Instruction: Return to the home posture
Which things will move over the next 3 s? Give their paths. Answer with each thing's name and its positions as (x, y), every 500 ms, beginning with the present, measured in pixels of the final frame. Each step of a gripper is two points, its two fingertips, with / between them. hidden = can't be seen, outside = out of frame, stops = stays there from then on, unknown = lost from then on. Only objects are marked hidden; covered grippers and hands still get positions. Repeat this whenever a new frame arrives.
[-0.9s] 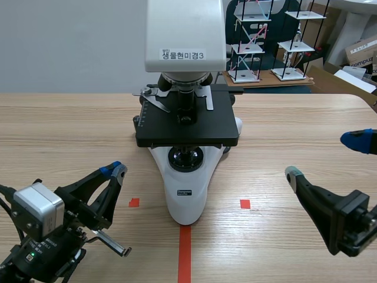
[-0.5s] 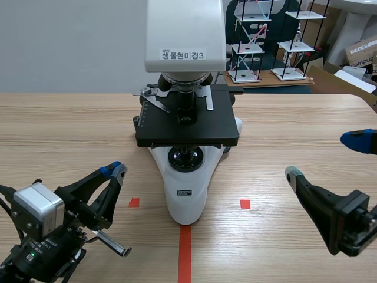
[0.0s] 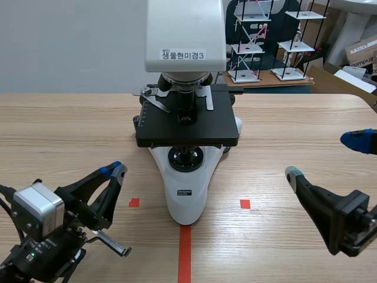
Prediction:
left gripper: (119, 164)/(123, 167) (87, 175)/(120, 200) (43, 144)/(94, 191) (40, 147)/(94, 196) stops

